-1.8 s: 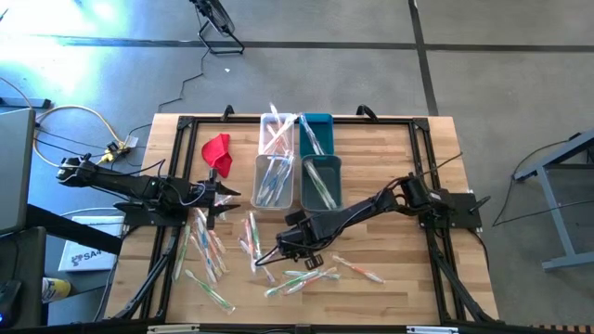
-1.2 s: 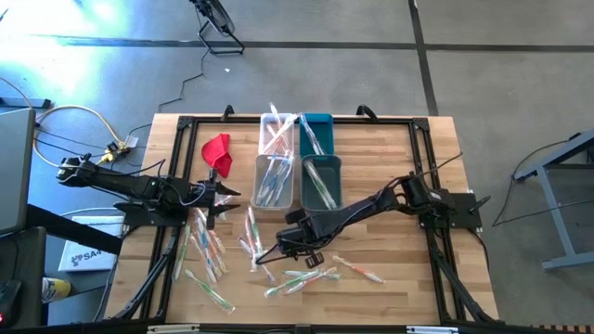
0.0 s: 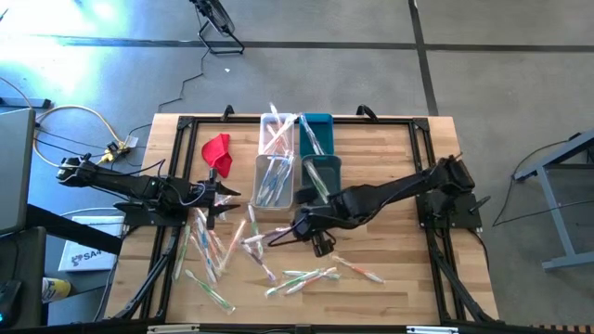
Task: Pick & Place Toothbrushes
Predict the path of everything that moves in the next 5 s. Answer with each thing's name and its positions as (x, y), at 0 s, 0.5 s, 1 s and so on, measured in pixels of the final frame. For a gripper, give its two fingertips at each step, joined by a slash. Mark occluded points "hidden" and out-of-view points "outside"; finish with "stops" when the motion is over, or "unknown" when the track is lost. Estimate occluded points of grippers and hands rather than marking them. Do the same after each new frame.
wrapped dark purple toothbrush: (265, 235) (273, 205) (288, 176) (309, 148) (315, 120) (317, 114) (317, 122) (317, 126) (317, 128) (318, 131) (319, 134)
robot's right gripper: (300, 225)/(300, 225) (309, 205)/(309, 205) (321, 179)/(321, 179) (342, 152)/(342, 152) (349, 124)/(350, 124) (336, 133)/(336, 132) (333, 138)/(333, 138) (330, 139)/(330, 139) (330, 141)/(330, 141) (326, 140)/(331, 138) (326, 135)/(329, 132)

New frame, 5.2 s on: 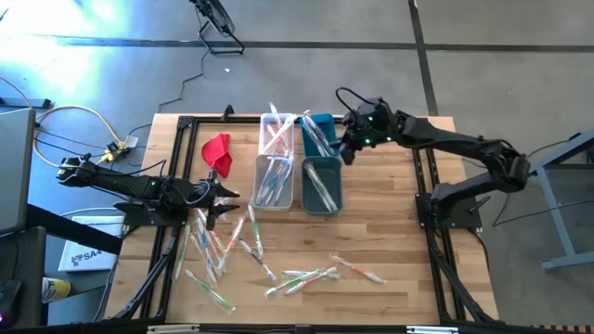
robot's right gripper: (330, 145)/(330, 145) (331, 171)/(331, 171) (332, 191)/(333, 191) (348, 216)/(348, 216) (356, 234)/(356, 234) (368, 243)/(368, 243) (375, 248)/(375, 248) (374, 265)/(374, 265) (377, 271)/(377, 271) (372, 271)/(376, 267) (370, 273)/(376, 266)

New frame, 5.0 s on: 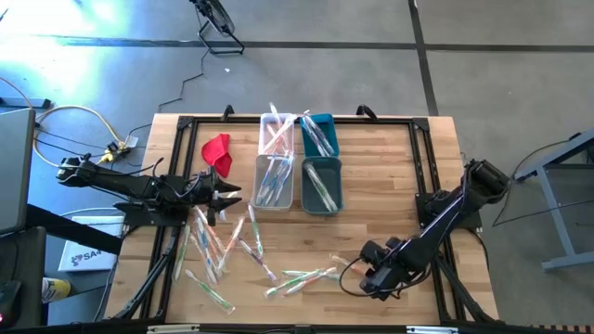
wrapped orange toothbrush: (358, 269) (358, 269) (358, 269) (358, 269) (359, 268) (359, 266) (360, 264) (359, 265) (354, 262) (344, 252) (334, 242)
robot's right gripper: (370, 273)/(376, 266) (373, 284)/(377, 276) (372, 283)/(377, 275) (373, 283)/(377, 275) (375, 280)/(377, 277) (376, 279)/(377, 278) (376, 279)/(377, 278) (376, 279)/(376, 278) (373, 276)/(373, 275) (359, 265)/(359, 264) (348, 250)/(349, 249)

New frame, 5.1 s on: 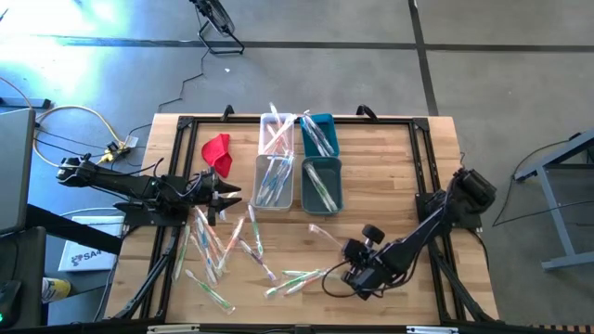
wrapped orange toothbrush: (332, 240) (313, 232) (294, 224) (280, 208) (275, 186) (278, 159) (279, 148) (278, 152) (277, 157) stops
robot's left gripper: (241, 190)/(242, 199) (241, 190)/(242, 199) (241, 190)/(242, 199) (242, 193)/(242, 201) (243, 198)/(244, 205) (242, 194)/(246, 201) (245, 182)/(249, 190) (248, 165)/(251, 173) stops
robot's right gripper: (346, 248)/(347, 247) (331, 242)/(331, 241) (307, 230)/(307, 230) (289, 215)/(289, 214) (284, 194)/(284, 194) (284, 161)/(284, 160) (286, 157)/(286, 156) (284, 162)/(284, 162) (283, 167)/(283, 167) stops

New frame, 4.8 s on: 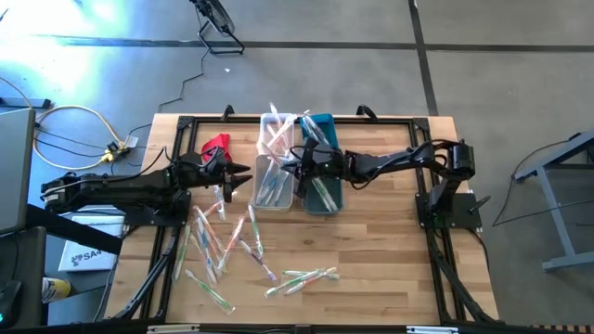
robot's left gripper: (251, 169)/(252, 176) (250, 168)/(252, 176) (250, 163)/(253, 170) (251, 162)/(253, 170) (252, 161)/(253, 169) (255, 165)/(256, 174) (257, 161)/(259, 169) (269, 159)/(271, 168) (269, 156)/(271, 164) (271, 157)/(272, 165) (283, 156)/(284, 165)

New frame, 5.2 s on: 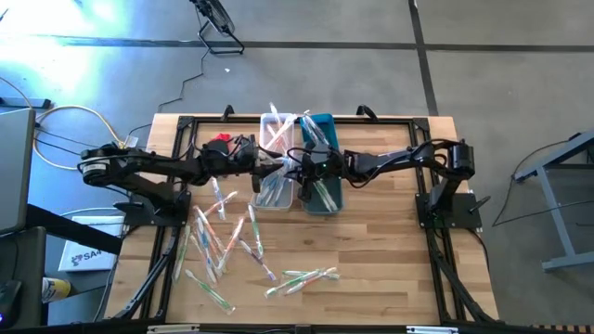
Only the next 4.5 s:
wrapped orange toothbrush: (281, 165) (281, 164) (281, 164) (275, 153) (270, 142) (264, 133) (261, 129) (262, 123) (266, 112) (269, 109)
robot's left gripper: (283, 156)/(284, 165) (283, 158)/(284, 163) (283, 160)/(283, 161) (283, 164)/(283, 165) (278, 155)/(278, 155) (265, 124)/(266, 125) (262, 125)/(263, 126) (265, 125)/(266, 125) (269, 111)/(269, 112) (268, 119)/(269, 119)
robot's right gripper: (286, 175)/(286, 174) (286, 173)/(286, 173) (286, 172)/(287, 172) (286, 174)/(287, 169) (302, 179)/(304, 167) (322, 174)/(324, 166) (318, 170)/(318, 168) (319, 167)/(319, 167) (326, 171)/(326, 171) (327, 172)/(327, 172)

